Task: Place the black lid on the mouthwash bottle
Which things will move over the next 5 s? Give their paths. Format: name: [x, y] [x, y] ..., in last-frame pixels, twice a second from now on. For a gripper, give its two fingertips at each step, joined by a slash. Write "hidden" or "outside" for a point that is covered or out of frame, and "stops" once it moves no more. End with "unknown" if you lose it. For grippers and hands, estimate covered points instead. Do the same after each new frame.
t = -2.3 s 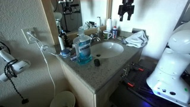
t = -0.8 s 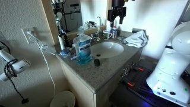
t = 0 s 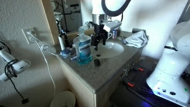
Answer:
black lid: [97, 62] [97, 62] [97, 62] [97, 62] [97, 62] [96, 62] [96, 59] [98, 45] [94, 31] [86, 22] [80, 23]
gripper: [103, 45]/[96, 50] [101, 53]/[95, 59] [100, 57]/[94, 64] [100, 58]/[94, 65] [100, 60]/[95, 66] [98, 62]/[95, 65] [97, 59]/[93, 62] [100, 46]/[97, 49] [97, 28]/[93, 30] [88, 22]/[84, 24] [81, 24]/[77, 25]

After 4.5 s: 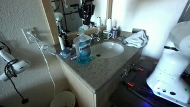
black lid: [86, 22] [80, 23] [79, 24] [79, 24] [80, 25] stops
gripper: [88, 22]/[85, 24] [81, 24]/[77, 25] [80, 25]/[77, 27] [81, 25]/[77, 27] [82, 25]/[78, 27] [82, 26]/[78, 28] [82, 26]/[79, 28] [82, 25]/[78, 26] [83, 25]/[80, 26] stops

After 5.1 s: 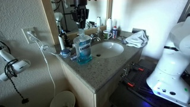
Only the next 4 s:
black lid: [81, 25] [81, 25] [81, 26] [80, 26] [81, 28] [81, 30] stops
gripper: [83, 26]/[79, 28] [83, 26]/[79, 28] [83, 27]/[79, 29] [82, 27]/[78, 29] [82, 28]/[78, 29] [84, 28]/[76, 31] [84, 27]/[76, 30] [85, 21]/[77, 23] [91, 13]/[83, 14]

